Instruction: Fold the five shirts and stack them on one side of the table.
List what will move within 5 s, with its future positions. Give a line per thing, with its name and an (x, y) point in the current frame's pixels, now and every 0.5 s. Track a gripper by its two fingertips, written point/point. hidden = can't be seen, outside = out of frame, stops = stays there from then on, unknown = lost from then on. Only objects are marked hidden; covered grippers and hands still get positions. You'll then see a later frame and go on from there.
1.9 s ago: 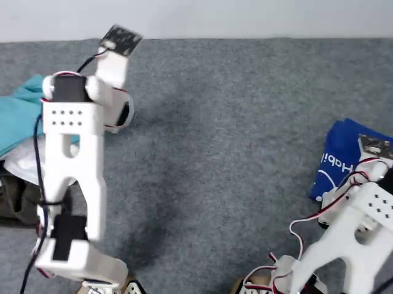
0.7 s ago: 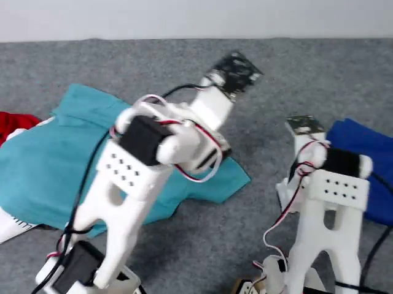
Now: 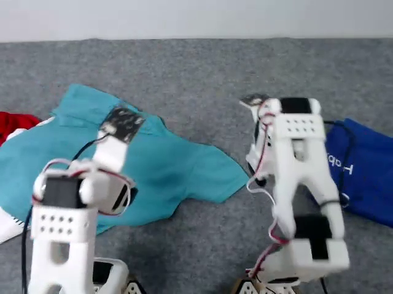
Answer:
teal T-shirt: (107, 164) (107, 164) (107, 164) (108, 164) (134, 153) (154, 146) (174, 139) (176, 138) (178, 140) stops
left gripper: (128, 202)/(107, 194) (111, 209)/(97, 205) (111, 209)/(97, 205) (111, 206)/(97, 201) (114, 208)/(99, 202) (115, 174)/(101, 170) (115, 140)/(102, 137) (114, 106)/(109, 104) (146, 118)/(128, 112) (167, 181)/(150, 170) (171, 193)/(158, 186)
right gripper: (260, 186)/(278, 183) (235, 182)/(251, 175) (230, 188)/(242, 180) (231, 173)/(236, 171) (270, 120)/(275, 119) (287, 118)/(292, 117) (305, 115)/(309, 115) (306, 119)/(311, 119) (302, 120)/(307, 120) (299, 128)/(304, 128) (299, 130)/(304, 130)

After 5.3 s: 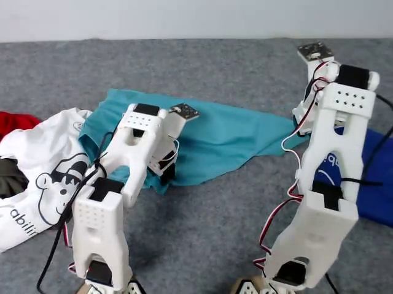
teal T-shirt: (179, 137) (187, 127) (190, 129) (185, 152) (184, 158) (185, 157) (191, 136) (208, 126) (230, 132) (252, 138) (238, 155)
left gripper: (165, 184)/(160, 181) (143, 157)/(138, 154) (123, 156)/(119, 153) (130, 176)/(111, 166) (156, 204)/(138, 191) (164, 207)/(154, 200) (137, 174)/(132, 171) (122, 148)/(117, 146) (122, 137)/(117, 134) (122, 125)/(117, 122) (127, 166)/(122, 163)
right gripper: (299, 130)/(304, 130) (315, 109)/(320, 109) (312, 93)/(317, 91) (277, 97)/(282, 94) (270, 100)/(275, 98) (277, 106)/(282, 103) (297, 90)/(302, 87) (323, 72)/(327, 69) (349, 63)/(354, 61) (376, 55)/(381, 53) (330, 70)/(335, 68)

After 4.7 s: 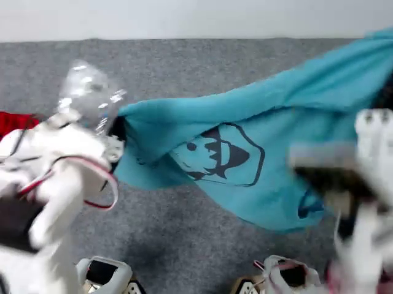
teal T-shirt: (261, 141) (222, 164) (215, 168) (215, 168) (214, 169) (214, 169) (213, 170) stops
left gripper: (122, 120)/(117, 118) (131, 197)/(126, 194) (134, 183)/(122, 178) (155, 205)/(136, 192) (151, 194)/(137, 185) (148, 184)/(138, 177) (147, 178)/(138, 174) (154, 190)/(138, 181) (155, 181)/(140, 173) (144, 161)/(129, 154) (149, 165)/(135, 158)
right gripper: (387, 52)/(392, 50) (293, 83)/(298, 80) (274, 99)/(279, 97) (269, 99)/(274, 97) stops

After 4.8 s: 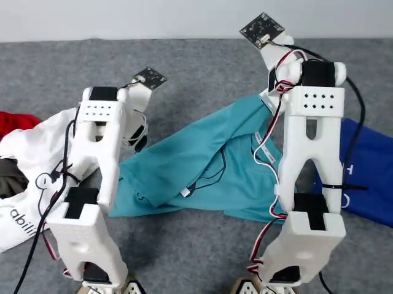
teal T-shirt: (211, 170) (211, 170) (211, 170) (211, 170) (209, 167) (209, 168) (209, 168) (209, 167) (208, 166) (208, 165) (206, 148)
left gripper: (138, 152)/(125, 146) (164, 185)/(151, 175) (172, 200)/(160, 189) (170, 200)/(160, 192) (165, 190)/(160, 187) (165, 204)/(153, 192) (160, 206)/(150, 194) (159, 192)/(150, 184) (157, 179)/(151, 174) (155, 170)/(150, 167) (115, 123)/(111, 120)
right gripper: (269, 102)/(274, 99) (269, 102)/(274, 100) (269, 103)/(274, 100) (269, 103)/(274, 100) (268, 105)/(273, 103) (268, 105)/(273, 103) (268, 105)/(273, 103) (268, 105)/(273, 103) (268, 105)/(273, 103) (268, 105)/(273, 103) (292, 65)/(297, 62)

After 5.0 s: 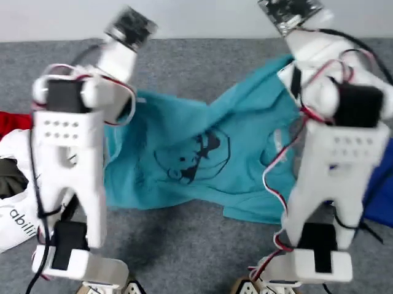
teal T-shirt: (206, 148) (234, 96) (232, 105) (216, 145) (216, 150) (220, 142) (219, 128) (220, 148) (219, 159) (217, 165) (217, 166)
left gripper: (115, 123)/(111, 120) (101, 46)/(96, 45) (42, 13)/(37, 15) (47, 52)/(42, 53) (93, 74)/(88, 73) (134, 81)/(129, 78) (134, 68)/(129, 66) (133, 104)/(128, 102) (130, 127)/(126, 125) (128, 143)/(123, 140) (125, 152)/(120, 149)
right gripper: (292, 65)/(297, 62) (371, 29)/(376, 27) outside outside outside (307, 58)/(312, 56) (297, 64)/(302, 62) (288, 111)/(293, 109) (281, 158)/(286, 156) (274, 200)/(279, 198) (273, 208)/(278, 206)

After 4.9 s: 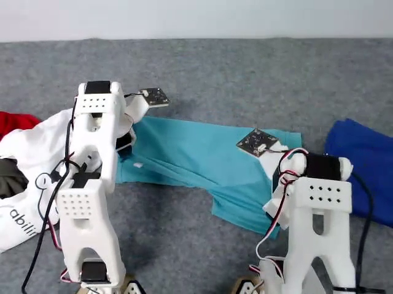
teal T-shirt: (217, 168) (217, 157) (217, 146) (218, 155) (219, 161) (218, 165) (216, 166) (214, 165) stops
left gripper: (125, 158)/(120, 156) (127, 126)/(122, 123) (129, 93)/(124, 91) (131, 115)/(126, 113) (132, 143)/(127, 140) (128, 154)/(121, 151) (125, 160)/(111, 155) (112, 146)/(97, 140) (118, 156)/(106, 150) (120, 168)/(110, 161) (139, 159)/(128, 152)
right gripper: (271, 217)/(276, 216) (280, 169)/(285, 167) (289, 121)/(294, 119) (287, 136)/(292, 134) (278, 186)/(283, 184) (271, 203)/(277, 201) (271, 202)/(282, 201) (275, 177)/(288, 174) (273, 160)/(286, 158) (272, 157)/(284, 155) (272, 166)/(285, 165)

